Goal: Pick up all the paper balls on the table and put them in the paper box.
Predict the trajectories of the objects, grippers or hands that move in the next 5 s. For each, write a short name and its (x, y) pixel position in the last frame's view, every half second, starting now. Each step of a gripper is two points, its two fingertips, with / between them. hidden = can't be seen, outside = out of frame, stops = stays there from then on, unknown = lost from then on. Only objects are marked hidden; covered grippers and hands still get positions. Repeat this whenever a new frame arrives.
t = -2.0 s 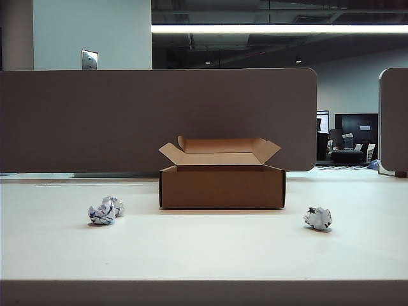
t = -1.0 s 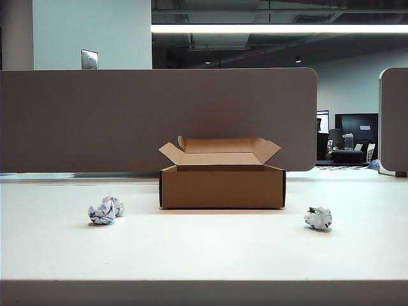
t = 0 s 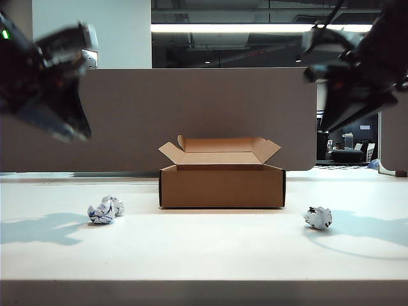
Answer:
crumpled paper ball with blue marks: (101, 214) (101, 214) (101, 214) (101, 214) (98, 213) (98, 213) (98, 213) (98, 213) (98, 211) (101, 203) (114, 184)
crumpled paper ball with black marks: (318, 218) (318, 218) (318, 218) (318, 218) (323, 218) (331, 220) (336, 221) (334, 221) (334, 223) (334, 223) (322, 212)
robot's left gripper: (74, 135)/(88, 133) (84, 187)/(105, 184) (89, 208)/(111, 207) (99, 207)/(121, 206) (83, 216)/(106, 217) (83, 216)/(106, 217) (84, 216)/(105, 217) (84, 216)/(105, 217) (92, 216)/(104, 216) (93, 216)/(104, 216) (103, 195)/(113, 194)
robot's right gripper: (322, 130)/(327, 130) (296, 169)/(335, 172) (298, 190)/(339, 191) (301, 190)/(342, 191) (304, 216)/(347, 218) (309, 223)/(353, 225) (307, 226)/(347, 229) (304, 230)/(342, 232) (323, 233)/(337, 233) stops

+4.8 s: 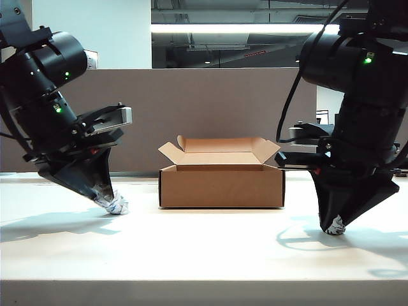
crumpled paper ball with blue marks: (104, 196) (133, 163) (163, 131) (189, 146) hidden hidden hidden hidden hidden hidden hidden
crumpled paper ball with blue marks: (117, 205) (115, 205) (113, 206) (112, 206) (112, 206) (112, 206) (112, 206) (111, 205) (117, 205) (125, 205) (127, 205)
crumpled paper ball with black marks: (334, 223) (300, 192) (265, 162) (236, 140) hidden hidden hidden hidden hidden hidden hidden
robot's left gripper: (101, 202)/(111, 201) (116, 170)/(125, 168) (148, 120)/(156, 117) (181, 129)/(197, 121) (185, 133)/(200, 126) (126, 164)/(142, 167) (117, 178)/(137, 182) (106, 202)/(127, 206) (108, 205)/(121, 207) (109, 202)/(127, 205) (118, 212)/(135, 214)
robot's right gripper: (325, 232)/(335, 233) (302, 195)/(312, 196) (250, 117)/(258, 118) (229, 140)/(238, 141) (224, 137)/(242, 139) (268, 130)/(286, 127) (285, 137)/(304, 133) (288, 128)/(307, 125) stops

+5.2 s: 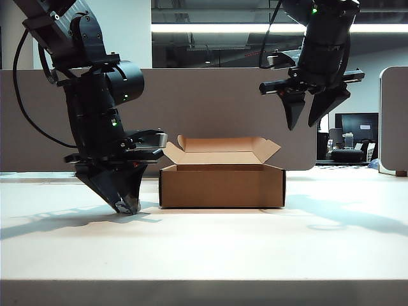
crumpled paper ball with blue marks: (127, 205) (126, 199) (160, 140) hidden hidden hidden hidden hidden hidden hidden hidden
robot's left gripper: (122, 211)/(134, 213) (123, 211)/(134, 212) (146, 148)/(155, 148) (187, 117)/(200, 110) (186, 77)/(186, 77) outside outside outside outside outside outside
robot's right gripper: (290, 129)/(309, 125) (290, 129)/(309, 125) (290, 129)/(309, 125) (291, 129)/(310, 125) (309, 69)/(309, 69) outside outside outside outside outside outside

